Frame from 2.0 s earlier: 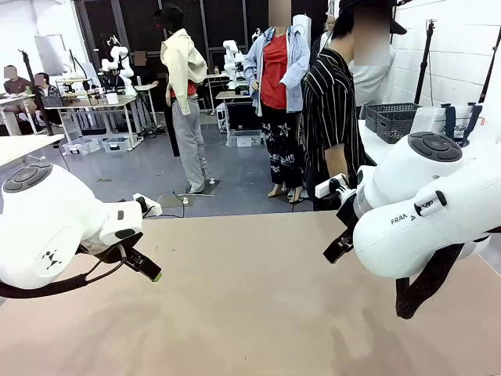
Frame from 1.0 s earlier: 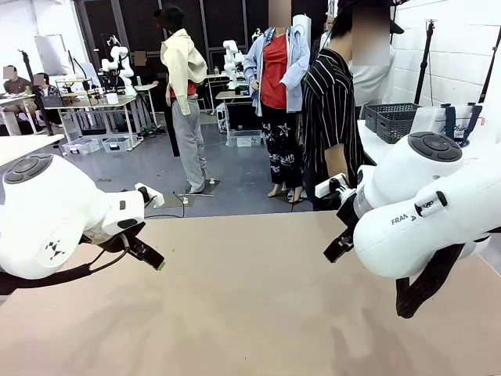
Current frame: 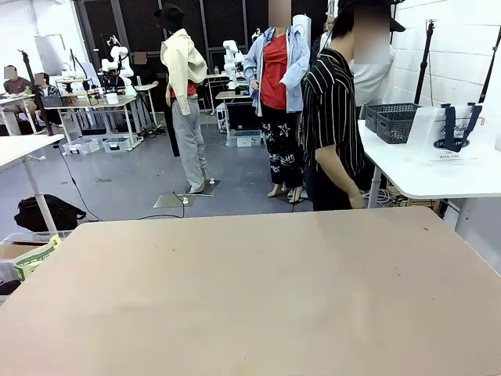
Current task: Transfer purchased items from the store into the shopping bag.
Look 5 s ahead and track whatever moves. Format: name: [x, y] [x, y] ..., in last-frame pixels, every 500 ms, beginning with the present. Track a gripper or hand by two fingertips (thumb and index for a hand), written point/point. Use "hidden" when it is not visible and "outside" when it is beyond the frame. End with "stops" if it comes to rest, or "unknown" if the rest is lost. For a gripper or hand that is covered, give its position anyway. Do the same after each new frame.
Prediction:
white shopping bag with navy handles: [452, 135] [452, 135] [454, 135] [433, 129] [392, 120] [347, 123] [299, 136] [278, 149] [259, 146] [237, 215] [249, 260]
hand on the left: [366, 210]/[362, 219] [402, 142]/[404, 149] [416, 142]/[424, 147] [394, 136]/[402, 139] [352, 132]/[361, 134] [306, 135]/[315, 138] [268, 142]/[276, 146] [251, 151]/[258, 157] [240, 154]/[241, 161] [248, 191]/[233, 199] [246, 219]/[240, 234]
hand on the right: outside outside outside outside outside [332, 188]/[337, 194] [317, 197]/[321, 202] [315, 208]/[319, 215] [315, 214]/[320, 222] [307, 215]/[312, 224] [305, 215]/[310, 223]

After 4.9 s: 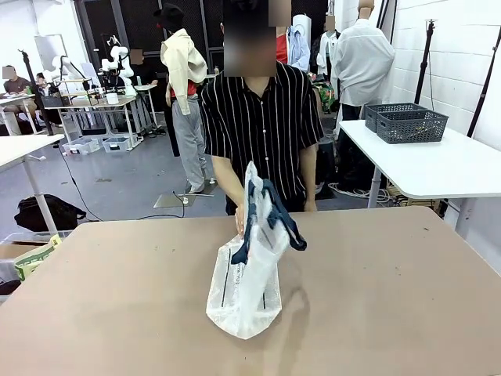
left gripper: outside outside outside outside [155, 136]/[157, 132] [196, 145]/[199, 141] [240, 157]/[242, 153] [248, 169]/[251, 165] [255, 176]/[257, 172] [253, 182]/[256, 179] [251, 187]/[254, 184]
right gripper: outside outside outside outside [369, 147]/[366, 142] [315, 166]/[312, 162] [261, 188]/[257, 184] [259, 200]/[255, 197] [257, 211]/[253, 208] stops
hand on the left: [249, 219]/[243, 235] [233, 219]/[228, 231] [223, 219]/[218, 228] [221, 220]/[216, 228] [218, 220]/[213, 229] [231, 198]/[227, 206] [261, 185]/[258, 194] [311, 213]/[305, 222] outside [393, 133]/[398, 138] [405, 122]/[411, 125]

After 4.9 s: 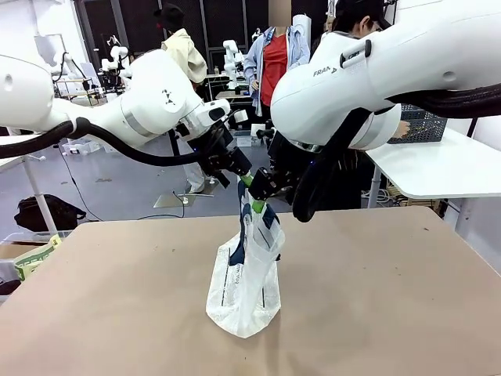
white shopping bag with navy handles: [247, 261] [247, 261] [247, 261] [249, 255] [243, 249] [222, 243] [205, 240] [202, 245] stops
dark gray plastic basket: [412, 127] [410, 129] [405, 132] [399, 136] [395, 128] [386, 133] [372, 140] [338, 153] [318, 168] [315, 187] [319, 215]
yellow utility knife: hidden hidden hidden hidden hidden hidden hidden hidden hidden [305, 202] [305, 230]
yellow correction tape dispenser: hidden hidden hidden hidden hidden hidden hidden hidden hidden [315, 177] [316, 201]
left gripper: [251, 186]/[254, 183] [249, 189]/[252, 186] [247, 191]/[250, 188] [240, 193]/[243, 190] [218, 193]/[222, 189] [174, 199]/[177, 195] [142, 202]/[145, 198] [159, 193]/[162, 189] [165, 191]/[168, 187] stops
right gripper: [258, 212]/[254, 209] [258, 216]/[254, 213] [259, 219]/[255, 216] [265, 220]/[261, 216] [272, 219]/[268, 215] [269, 216]/[265, 213] [263, 215]/[259, 211] [243, 219]/[240, 215] [234, 219]/[231, 216] stops
hand on the left: [404, 121]/[410, 124] [409, 124]/[417, 129] [411, 128]/[419, 136] [399, 132]/[408, 138] [395, 128]/[402, 132] outside outside outside outside outside outside
hand on the right: outside outside outside outside outside outside outside outside outside [341, 151]/[345, 163] [342, 172]/[347, 182]

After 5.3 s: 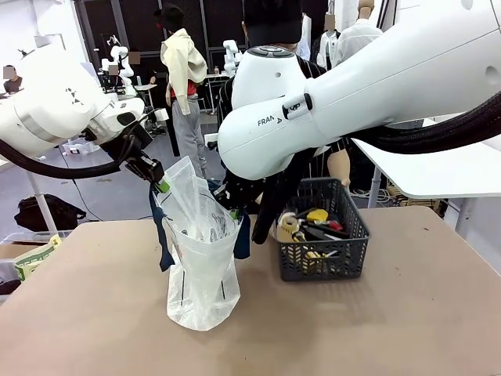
white shopping bag with navy handles: [202, 247] [201, 249] [198, 256] stops
black stapler: [317, 234] [318, 240] [319, 241] [319, 241] [319, 241] [319, 241] [319, 241] [319, 241] [318, 238] [317, 234] [294, 189]
yellow utility knife: [305, 248] [307, 253] [308, 254] [308, 254] [308, 254] [308, 254] [308, 254] [308, 254] [307, 249] [305, 242] [288, 194]
left gripper: [165, 192]/[168, 188] [165, 192]/[168, 188] [163, 199]/[166, 195] stops
right gripper: [234, 219]/[231, 215] [240, 225]/[237, 222] [236, 229]/[233, 226] stops
hand on the left: outside outside outside outside outside outside outside [320, 224]/[309, 240] [321, 229]/[309, 246] [317, 227]/[308, 245] [294, 187]/[288, 201]
hand on the right: [342, 184]/[348, 193] [344, 190]/[351, 193] [336, 183]/[348, 190] outside [311, 201]/[315, 208] [312, 201]/[316, 208] outside outside outside outside outside

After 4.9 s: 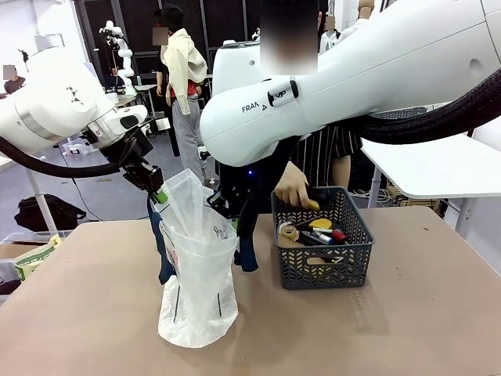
black stapler: [310, 194] [229, 167] [197, 188] [190, 210] hidden hidden hidden hidden hidden hidden hidden
yellow utility knife: [305, 201] [221, 170] [183, 190] [174, 215] hidden hidden hidden hidden hidden hidden hidden
hand on the left: [310, 193]/[306, 208] [228, 163]/[218, 174] [206, 181]/[177, 197] [206, 201]/[173, 220] [212, 193]/[187, 212] [289, 204]/[277, 216] [327, 227]/[320, 236] [330, 229]/[324, 238] outside outside outside

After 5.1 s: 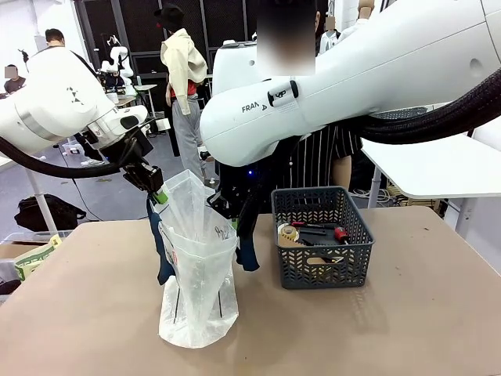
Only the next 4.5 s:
yellow correction tape dispenser: hidden [187, 157] [180, 184] hidden hidden hidden hidden hidden hidden hidden
silver tube with blue cap: hidden [185, 137] [180, 164] hidden hidden hidden hidden hidden hidden hidden
yellow-handled metal tool: [323, 264] [323, 264] [323, 264] [323, 264] [323, 264] [323, 264] [320, 261] [313, 222] [312, 216] [315, 217]
hand on the left: outside [194, 154]/[181, 167] [197, 184]/[182, 193] [240, 194]/[229, 202] [283, 204]/[275, 212] [333, 236]/[332, 249] [329, 248]/[324, 258] [319, 226]/[315, 238] [321, 222]/[319, 234] [323, 222]/[318, 236]

